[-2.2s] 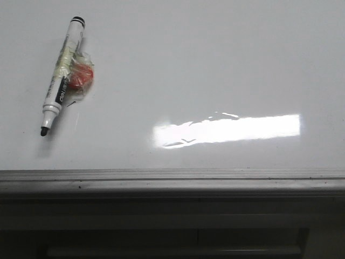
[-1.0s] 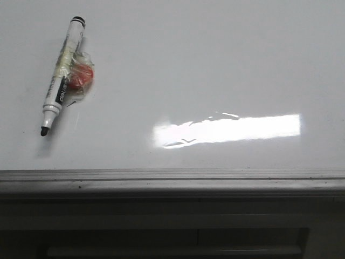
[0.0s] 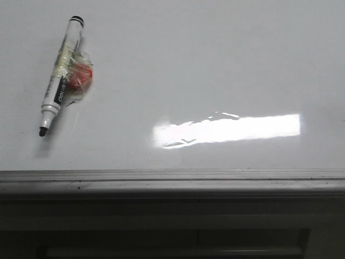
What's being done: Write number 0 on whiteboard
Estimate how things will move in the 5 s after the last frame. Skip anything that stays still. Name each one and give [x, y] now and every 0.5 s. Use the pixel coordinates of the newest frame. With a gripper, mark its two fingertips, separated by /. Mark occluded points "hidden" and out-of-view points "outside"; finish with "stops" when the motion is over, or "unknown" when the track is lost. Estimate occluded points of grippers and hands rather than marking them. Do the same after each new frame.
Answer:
white marker with taped red magnet: [65, 76] [65, 76] [65, 75] [74, 61] [98, 13] [78, 0] [83, 0] [121, 0] [199, 0] [266, 0] [243, 0]
left gripper: outside outside [34, 52]/[11, 57] [69, 108]/[57, 105] [76, 76]/[72, 61] [58, 52]/[71, 26] [49, 64]/[63, 37] outside outside outside outside

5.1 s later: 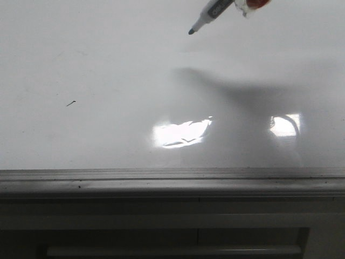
white marker with taped red magnet: [238, 0] [232, 23] [227, 45] [228, 58] [255, 32] [248, 19] [217, 14] hidden hidden hidden hidden
right gripper: outside outside outside [230, 58]/[237, 51] [257, 31]/[265, 25] [249, 18]/[257, 12] [218, 14]/[227, 8] outside outside outside outside

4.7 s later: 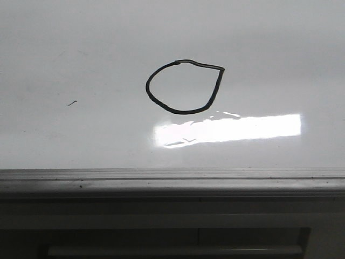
white marker with taped red magnet: hidden hidden hidden hidden hidden [39, 3] [41, 35] [47, 30] [50, 40] [53, 55] [52, 54]
left gripper: outside outside outside outside outside [72, 36]/[57, 44] [59, 76]/[44, 83] [66, 70]/[52, 77] [72, 63]/[50, 72] [81, 52]/[46, 66] outside

